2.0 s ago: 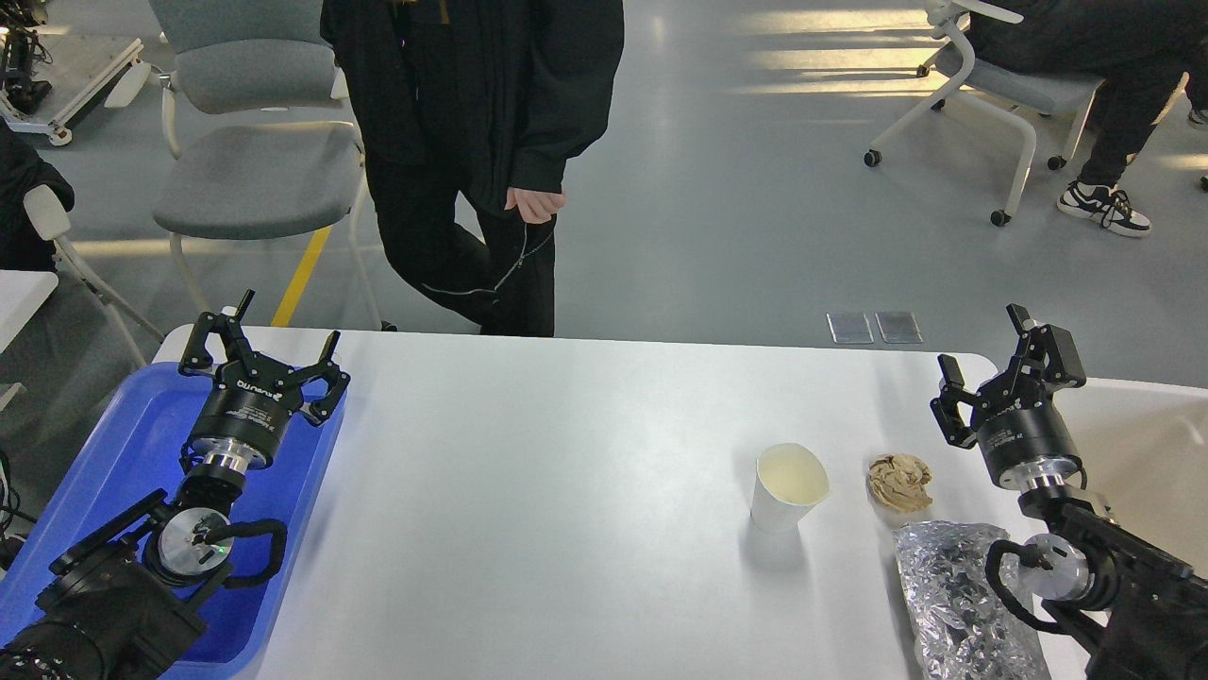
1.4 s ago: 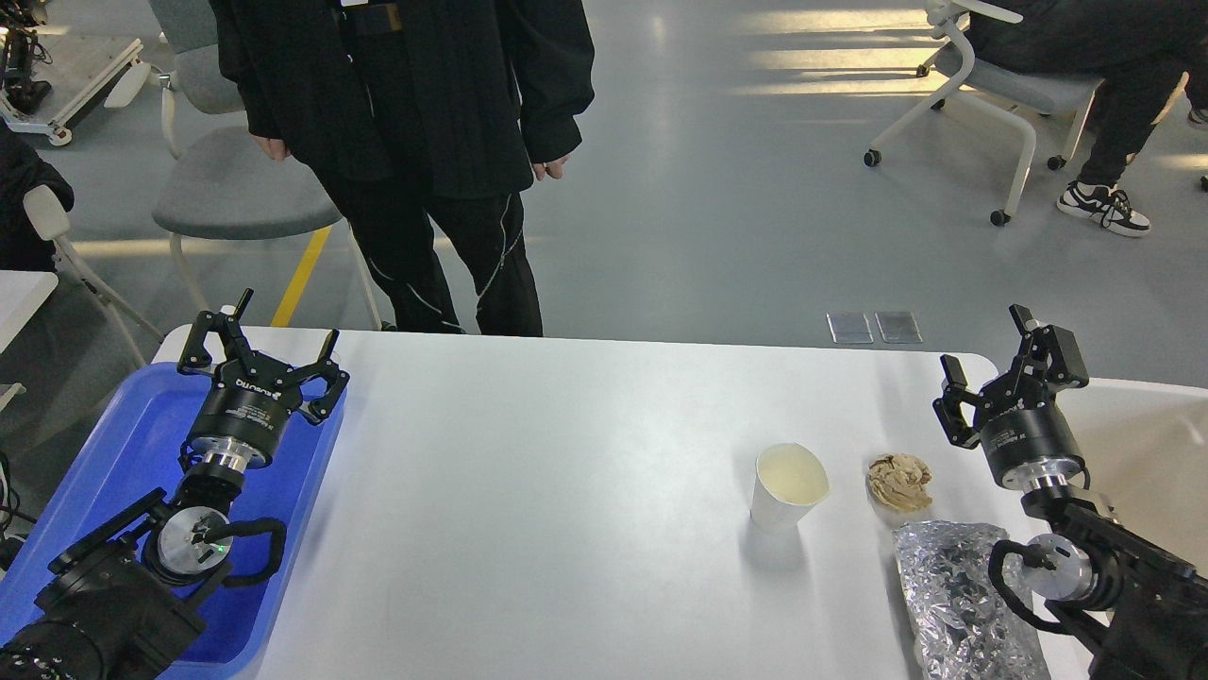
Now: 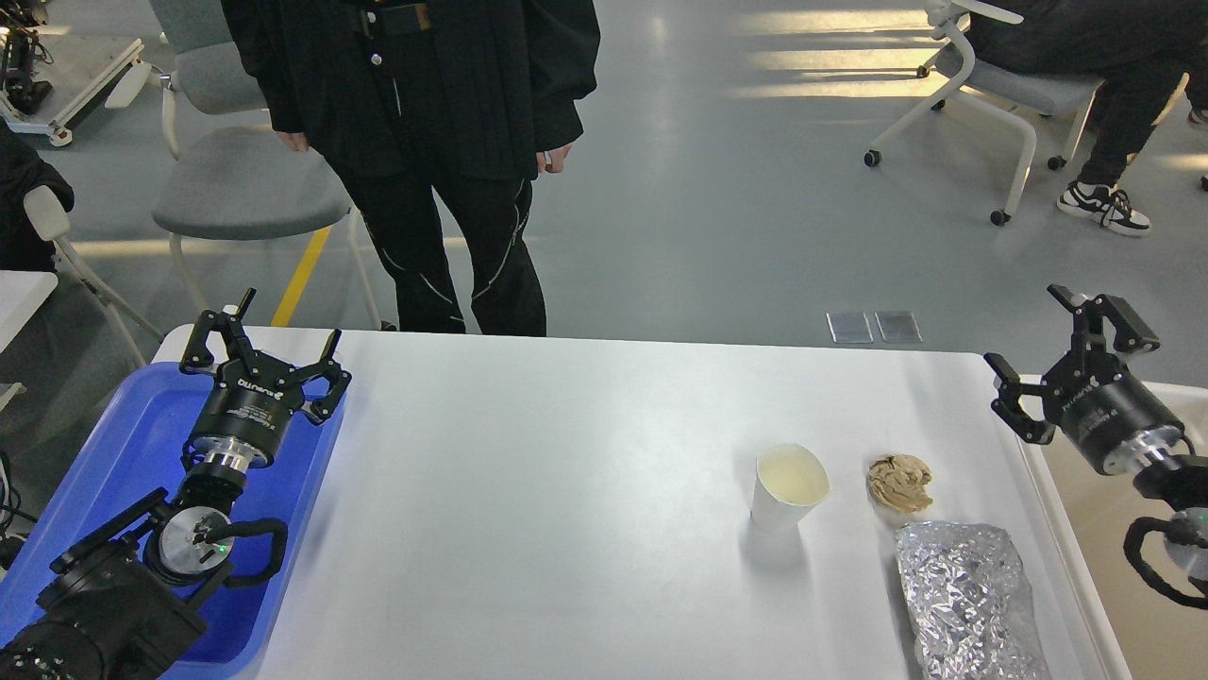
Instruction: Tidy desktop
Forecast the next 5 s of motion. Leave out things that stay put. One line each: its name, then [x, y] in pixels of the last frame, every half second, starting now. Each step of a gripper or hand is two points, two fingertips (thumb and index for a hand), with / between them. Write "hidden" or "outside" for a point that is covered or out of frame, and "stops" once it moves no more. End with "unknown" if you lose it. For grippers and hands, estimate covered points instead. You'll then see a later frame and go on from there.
white paper cup: [787, 487] [787, 487] [787, 487] [787, 487] [787, 487] [787, 487] [790, 484] [794, 478] [816, 426] [848, 383] [881, 350]
human hand on the left: [306, 144]/[298, 151] [289, 173]/[280, 183] [424, 17]/[409, 32] outside outside outside outside outside outside outside outside
human hand on the right: [540, 168]/[551, 172] [542, 187]/[555, 196] [379, 143]/[392, 169] outside outside outside outside outside outside outside outside
robot's right gripper: [1067, 284]/[1005, 343] [964, 287]/[943, 358] [859, 390]/[888, 439] [814, 462]/[867, 483] [807, 466]/[865, 472] [789, 457]/[844, 460] [787, 470]/[794, 469] [801, 461]/[801, 461] [818, 411]/[818, 411] [859, 355]/[859, 355] [886, 327]/[886, 327]

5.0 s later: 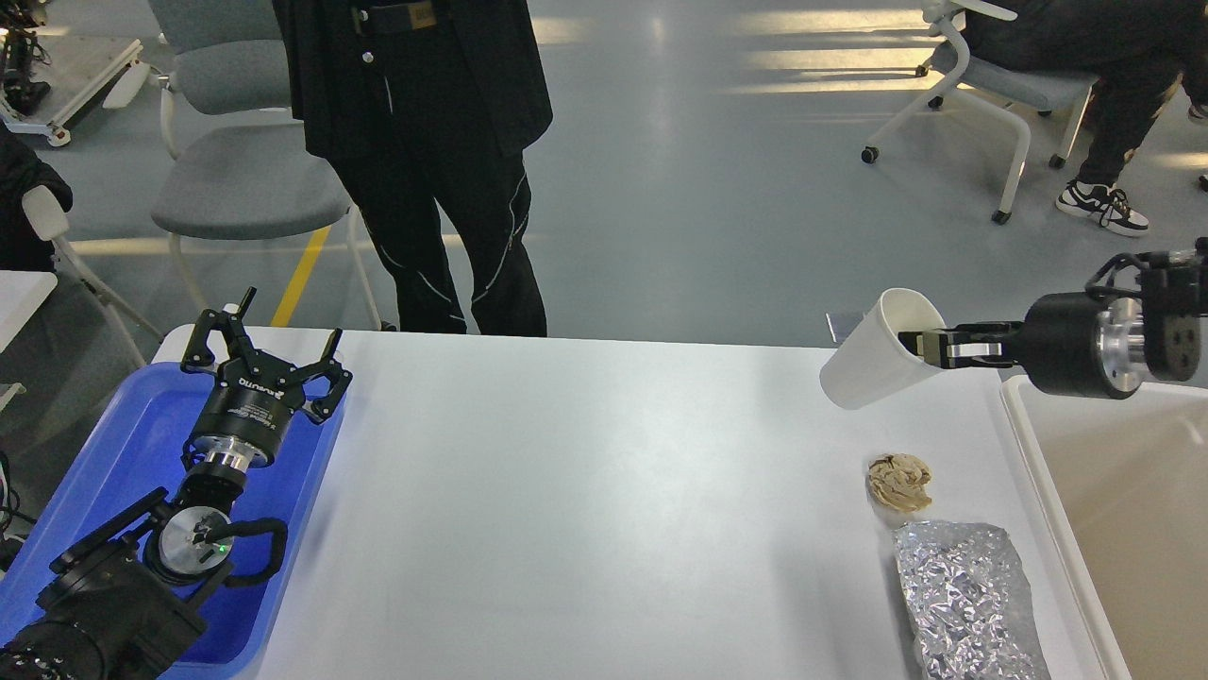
white paper cup: [881, 349] [927, 326] [1119, 286] hidden hidden [1201, 495] [1189, 543] [1156, 557] hidden hidden hidden
robot's right gripper: [887, 326]/[887, 326] [919, 305]/[919, 305] [1129, 265]/[1129, 265] outside outside outside outside outside outside outside/[1202, 492] [1096, 289]/[1036, 354]

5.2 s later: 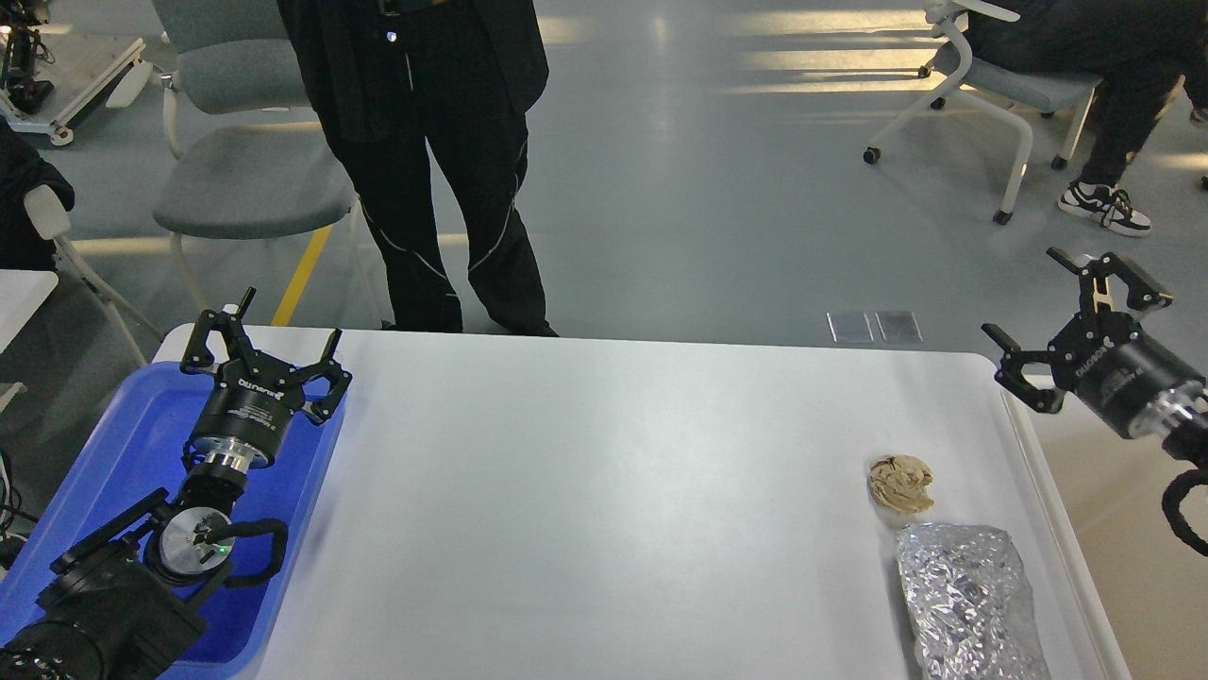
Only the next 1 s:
robot's right gripper: [1065, 248]/[1001, 314] [1071, 268]/[1001, 321] [1065, 297]/[1000, 345]

